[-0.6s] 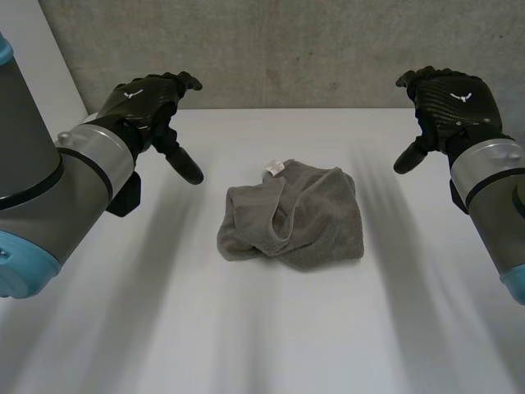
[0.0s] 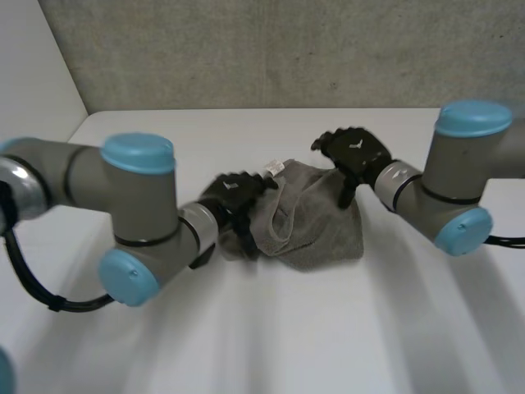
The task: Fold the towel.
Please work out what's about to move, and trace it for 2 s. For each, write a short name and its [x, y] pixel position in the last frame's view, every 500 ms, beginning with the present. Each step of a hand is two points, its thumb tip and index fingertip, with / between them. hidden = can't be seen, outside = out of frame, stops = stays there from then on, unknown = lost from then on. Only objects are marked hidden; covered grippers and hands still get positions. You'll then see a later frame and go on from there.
gray towel: [294, 216] [281, 213] [276, 206] [264, 151] [272, 230]
left robot hand: [253, 255]/[276, 186] [238, 220]/[249, 177] [198, 167]/[211, 131] [180, 154]/[191, 117] [155, 269]/[180, 181]
right robot hand: [342, 205]/[313, 148] [350, 188]/[328, 157] [377, 162]/[358, 134] [374, 164]/[354, 135] [384, 257]/[348, 198]

